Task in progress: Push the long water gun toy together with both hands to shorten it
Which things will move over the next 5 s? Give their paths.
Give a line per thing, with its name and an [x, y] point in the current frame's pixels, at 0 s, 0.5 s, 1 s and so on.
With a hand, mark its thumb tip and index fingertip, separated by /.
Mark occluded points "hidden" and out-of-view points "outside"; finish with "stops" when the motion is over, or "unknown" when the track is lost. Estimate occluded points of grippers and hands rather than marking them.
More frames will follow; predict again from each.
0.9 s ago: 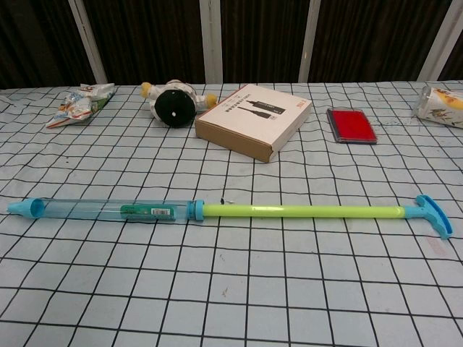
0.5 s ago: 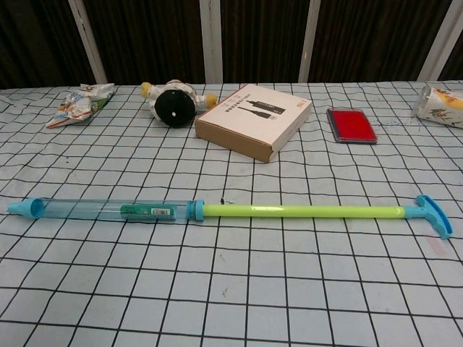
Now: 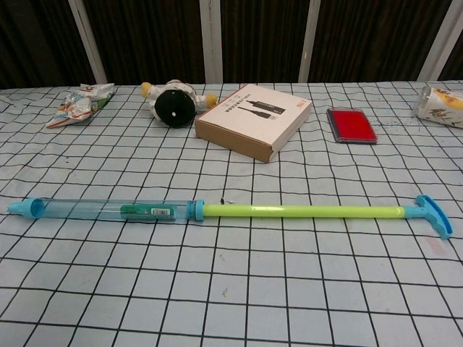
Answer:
left robot hand: outside outside outside outside outside outside outside outside [17, 205]/[34, 172] [26, 215]/[40, 188] [41, 218]/[52, 195]
right robot hand: outside outside [462, 195]/[452, 154] [425, 216]/[409, 184] [409, 225]/[399, 200] [407, 218]/[401, 205] [407, 215]/[401, 202] [406, 215]/[399, 202] [409, 214]/[402, 201] stops

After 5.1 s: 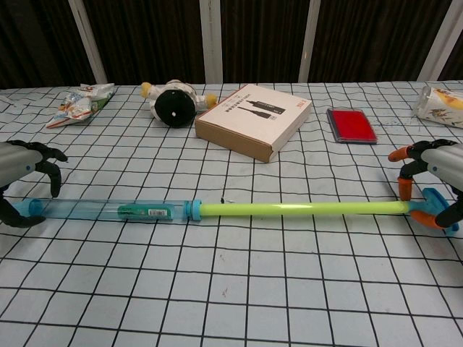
blue and green water gun toy: [231, 209] [231, 209] [231, 209] [230, 202] [226, 193] [223, 190] [216, 193] [211, 195] [207, 199] [209, 210] [211, 226]
left robot hand: [44, 218]/[55, 196] [42, 220]/[50, 200] [39, 219]/[44, 202] [40, 208]/[46, 191] [43, 200]/[48, 183] [54, 196]/[58, 179] [63, 198]/[67, 181] [79, 197]/[83, 180] [87, 197]/[91, 180] [82, 204]/[96, 167] [45, 212]/[80, 138]
right robot hand: [411, 213]/[405, 200] [411, 212]/[405, 200] [411, 212]/[405, 200] [409, 207]/[402, 194] [398, 198]/[392, 185] [381, 197]/[375, 184] [354, 201]/[349, 187] [327, 207]/[323, 192] [311, 211]/[308, 197] [326, 208]/[311, 174] [379, 197]/[345, 133]

